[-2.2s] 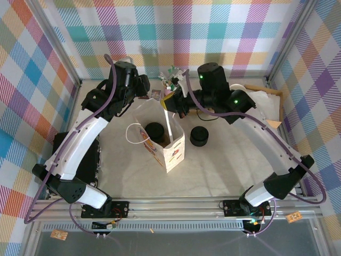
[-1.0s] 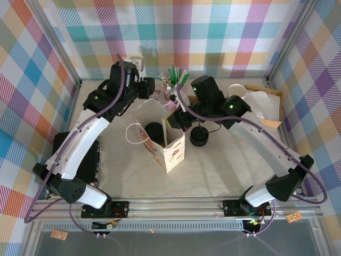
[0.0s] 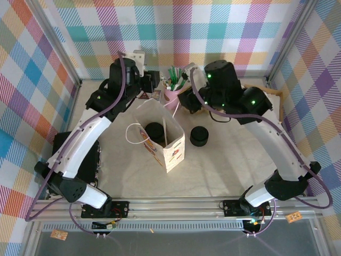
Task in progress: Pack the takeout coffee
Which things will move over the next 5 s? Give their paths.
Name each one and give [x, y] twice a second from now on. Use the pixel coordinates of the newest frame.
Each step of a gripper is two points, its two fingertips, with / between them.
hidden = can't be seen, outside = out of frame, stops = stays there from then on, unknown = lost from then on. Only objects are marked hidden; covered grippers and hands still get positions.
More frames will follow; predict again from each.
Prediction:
stack of paper cups: hidden hidden hidden [234, 100] [234, 100] [233, 99] [228, 96] stops
robot's left gripper: [146, 72]/[157, 73] [175, 68]/[185, 71] [187, 75]/[197, 80] [190, 74]/[200, 79] [190, 72]/[201, 77] [188, 73]/[199, 77] [186, 76]/[197, 81] [184, 77]/[195, 81] [182, 79]/[193, 82] [180, 79]/[191, 81] [177, 80]/[188, 82]
robot's right gripper: [180, 95]/[182, 94] [237, 70]/[241, 71] [259, 82]/[266, 86] [261, 94]/[269, 100] [259, 95]/[270, 103] [246, 99]/[258, 105] [249, 99]/[260, 106] [249, 95]/[262, 103] [249, 101]/[262, 110] [253, 109]/[253, 109] [257, 102]/[257, 102]

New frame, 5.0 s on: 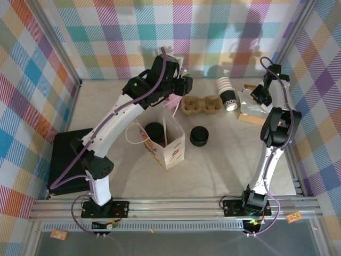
white paper napkin: [255, 102] [249, 86] [209, 76] [175, 99] [160, 111] [162, 120] [156, 123] [157, 121] [159, 118] stops
robot's left gripper: [177, 80]/[188, 82] [172, 81]/[183, 83] [156, 81]/[168, 83] [125, 85]/[138, 84] [100, 93]/[113, 90] [102, 96]/[115, 94] [103, 97]/[116, 96] [106, 99]/[119, 97] stops
robot's right gripper: [257, 102]/[257, 102] [244, 91]/[244, 91] [215, 77]/[215, 77] [170, 97]/[170, 96] [164, 111]/[164, 111] [165, 121]/[165, 121] [160, 128]/[160, 126] [165, 122]/[164, 120] [163, 127]/[160, 116] [164, 108]/[172, 87] [169, 111]/[184, 100]

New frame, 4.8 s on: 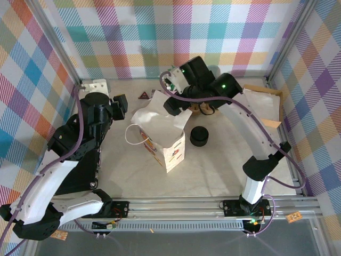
white paper napkin: [161, 118] [161, 118] [160, 119] [159, 124] [159, 130] stops
robot's left gripper: [107, 97]/[120, 96] [107, 98]/[121, 97] [108, 101]/[122, 100] [108, 102]/[121, 101] [110, 102]/[123, 101] [112, 103]/[125, 101] [114, 103]/[127, 102] [113, 102]/[125, 101] [139, 89]/[150, 89] [168, 75]/[179, 76] [171, 75]/[182, 76]
robot's right gripper: [168, 106]/[183, 92] [171, 112]/[187, 102] [176, 110]/[183, 107] [173, 115]/[173, 115] [166, 126]/[167, 125] [157, 126]/[159, 123] [147, 138]/[152, 130] [149, 129]/[155, 122] [224, 85]/[239, 85] [249, 101]/[262, 106] [253, 99]/[265, 106]

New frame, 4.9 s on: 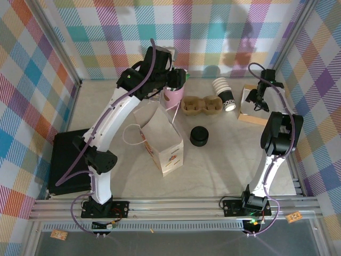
white paper napkin: [261, 105] [261, 105] [260, 105] [259, 105] [259, 105] [256, 101] [253, 93] [250, 85] [210, 79] [156, 95] [142, 111]
robot's left gripper: [172, 75]/[182, 76] [170, 74]/[181, 75] [168, 74]/[179, 75] [168, 77]/[179, 78] [168, 80]/[179, 81] [166, 76]/[177, 76] [157, 83]/[168, 83] [155, 84]/[167, 84] [151, 82]/[163, 82] [124, 93]/[136, 91] [105, 109]/[118, 107]
robot's right gripper: [252, 101]/[264, 107] [252, 100]/[263, 106] [253, 104]/[259, 108] [256, 104]/[257, 105] [256, 106]/[257, 106] [251, 105]/[252, 105] [254, 93]/[254, 93] [251, 84]/[251, 84] [211, 76]/[212, 76] [160, 99]/[160, 99] [150, 111]/[150, 111]

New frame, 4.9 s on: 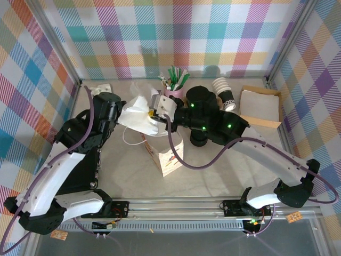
white paper napkin: [142, 110] [144, 115] [147, 119] [155, 127] [163, 130] stops
robot's left gripper: [108, 107]/[121, 104] [96, 113]/[109, 109] [93, 112]/[106, 108] [98, 110]/[111, 107] [102, 109]/[115, 106] [101, 110]/[114, 106] [102, 110]/[114, 107] [99, 110]/[112, 107] [99, 107]/[112, 104] [87, 122]/[100, 117] [96, 131]/[110, 127]
robot's right gripper: [150, 111]/[150, 111] [149, 119]/[149, 119] [150, 123]/[150, 123] [161, 132]/[161, 132] [169, 135]/[170, 134] [167, 138]/[168, 137] [165, 140]/[168, 136] [163, 136]/[170, 127] [170, 117]/[180, 107] [240, 116]/[258, 117] [240, 137]/[255, 139]

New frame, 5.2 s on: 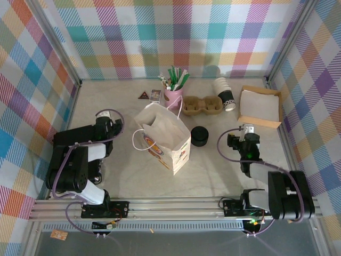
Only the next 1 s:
robot's left gripper: [103, 124]/[117, 121] [104, 129]/[122, 126] [103, 127]/[121, 124]
robot's right gripper: [233, 134]/[247, 134] [228, 124]/[245, 125] [229, 120]/[247, 122]

